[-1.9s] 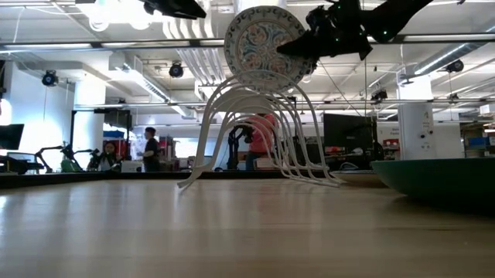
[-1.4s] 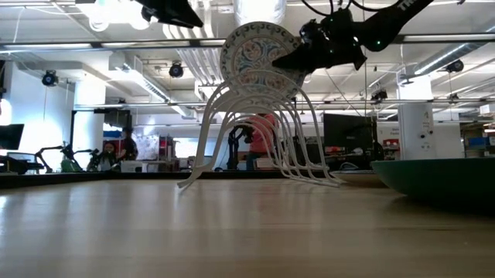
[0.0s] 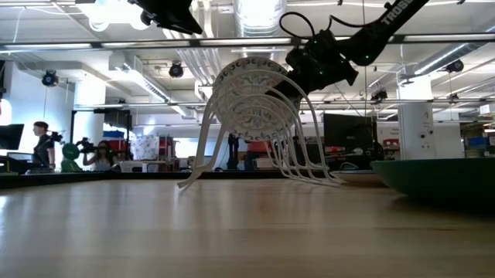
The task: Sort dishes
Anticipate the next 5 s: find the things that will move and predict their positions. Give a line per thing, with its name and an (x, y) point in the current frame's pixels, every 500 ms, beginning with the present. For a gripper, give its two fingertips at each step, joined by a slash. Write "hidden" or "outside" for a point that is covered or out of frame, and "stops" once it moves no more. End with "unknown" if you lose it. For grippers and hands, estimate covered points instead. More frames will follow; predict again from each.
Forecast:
floral patterned plate: (257, 100) (257, 111) (256, 124) (256, 131) (255, 135) stops
robot's right gripper: (266, 93)/(266, 94) (268, 103)/(268, 103) (267, 114)/(267, 114) (265, 119)/(265, 119) (264, 124)/(264, 124) (264, 127)/(264, 127) (264, 127)/(263, 127) (264, 123)/(264, 124) (266, 119)/(266, 121) (268, 114)/(267, 118) (273, 105)/(273, 109)

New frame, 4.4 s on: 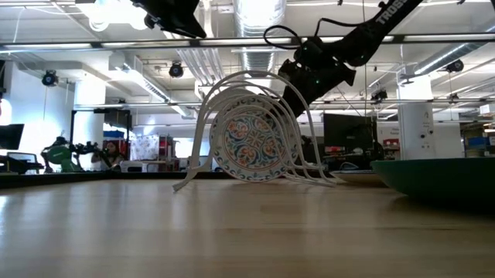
robot's left gripper: (197, 37)/(205, 37) (197, 38)/(205, 38) (196, 39)/(204, 39) (195, 42)/(203, 42) (195, 43)/(203, 43) (194, 43)/(203, 43) (194, 43)/(203, 43) (194, 43)/(203, 43) (194, 44)/(202, 43) (191, 51)/(200, 50) (196, 45)/(204, 43)
robot's right gripper: (267, 114)/(267, 118) (272, 107)/(272, 111) (285, 100)/(286, 103) (305, 108)/(306, 109) (302, 138)/(302, 138) (297, 134)/(297, 134) (294, 132)/(294, 132) (292, 129)/(292, 129) (312, 132)/(312, 132) (340, 113)/(340, 113) (374, 119)/(375, 122)

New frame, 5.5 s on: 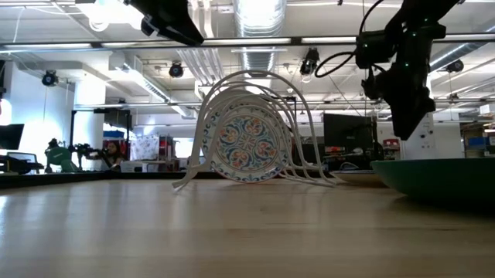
dark blue patterned plate: (386, 178) (386, 178) (386, 178) (386, 178) (385, 178) (384, 178) (382, 178) (380, 178) (377, 179) (373, 179) (370, 179)
robot's left gripper: (196, 45)/(203, 43) (195, 46)/(202, 44) (195, 47)/(201, 44) (193, 49)/(200, 46) (192, 52)/(199, 51) (190, 57)/(197, 55) stops
robot's right gripper: (398, 135)/(404, 138) (399, 143)/(410, 143) (406, 165)/(418, 162) (404, 171)/(416, 171) (402, 172)/(414, 174) (401, 173)/(412, 174) (397, 172)/(408, 174) (400, 175)/(411, 178) (397, 174)/(408, 178) (398, 174)/(406, 177) (393, 165)/(399, 168)

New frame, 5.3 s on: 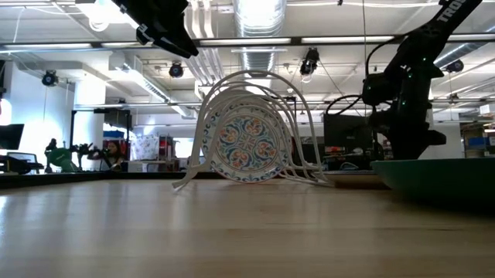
floral patterned plate: (247, 139) (247, 139) (247, 139) (247, 139) (247, 139) (243, 139) (239, 139) stops
dark blue patterned plate: (370, 179) (370, 179) (370, 179) (370, 179) (370, 179) (365, 177) (357, 176) (358, 170) (373, 158) (382, 154) (390, 151)
white wire dish rack: (255, 130) (255, 130) (255, 130) (255, 130) (255, 130) (246, 130) (236, 130) (231, 130) stops
robot's left gripper: (190, 57)/(197, 55) (190, 56)/(197, 55) (187, 53)/(193, 53) (186, 54)/(192, 55) (186, 55)/(192, 55) (186, 56)/(191, 56) (186, 56)/(191, 56) (186, 56)/(192, 56) (205, 47)/(206, 41) (232, 33)/(234, 25) (276, 31)/(279, 22)
robot's right gripper: (398, 167)/(404, 169) (396, 156)/(412, 161) (413, 170)/(436, 173) (412, 178)/(436, 183) (403, 175)/(425, 182) (402, 174)/(418, 180) (398, 165)/(403, 167) (396, 157)/(396, 157) (405, 133)/(405, 133) (404, 124)/(404, 124) (404, 118)/(404, 118)

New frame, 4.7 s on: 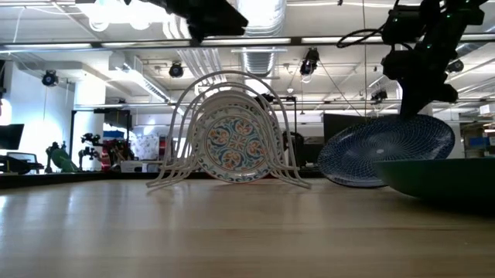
dark blue patterned plate: (386, 151) (393, 151) (398, 149) (397, 147) (392, 145) (386, 143) (380, 141) (376, 139) (379, 137) (387, 133) (394, 128)
robot's left gripper: (245, 33)/(248, 25) (293, 37)/(299, 28) (323, 78)/(331, 69) (326, 106)/(333, 96) (326, 109)/(335, 98) (324, 116)/(332, 104) (337, 127)/(345, 113) (339, 127)/(344, 121) (343, 123)/(344, 122) (350, 117)/(350, 117) (353, 114)/(353, 114)
robot's right gripper: (404, 119)/(404, 119) (404, 116)/(404, 116) (403, 113)/(403, 113) (400, 109)/(400, 109) (397, 107)/(397, 107) (389, 102)/(389, 102) (383, 98)/(383, 98) (380, 97)/(380, 97) (381, 93)/(381, 93) (393, 91)/(392, 99) (399, 102)/(397, 112)

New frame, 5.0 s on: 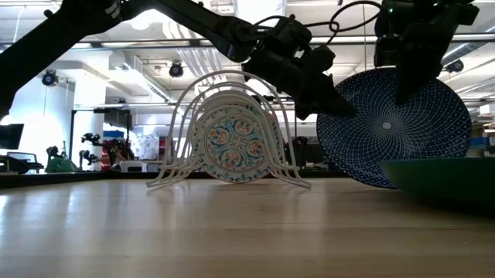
dark blue patterned plate: (394, 128) (395, 128) (391, 119) (380, 97) (352, 75) (324, 57) (295, 53) (277, 54) (268, 60) (260, 71) (255, 85)
robot's left gripper: (353, 114)/(353, 114) (352, 116)/(355, 112) (350, 91)/(357, 80) (338, 49)/(341, 37) (306, 8)/outside outside outside outside outside outside outside
robot's right gripper: (399, 102)/(397, 112) (399, 108)/(399, 110) (403, 104)/(402, 105) (388, 80)/(388, 82) (358, 64)/(358, 65) (341, 51)/(341, 52) (311, 44)/(311, 45) (289, 53)/(289, 54) (287, 54)/(287, 55) (279, 64)/(279, 65) (274, 78)/(274, 79)

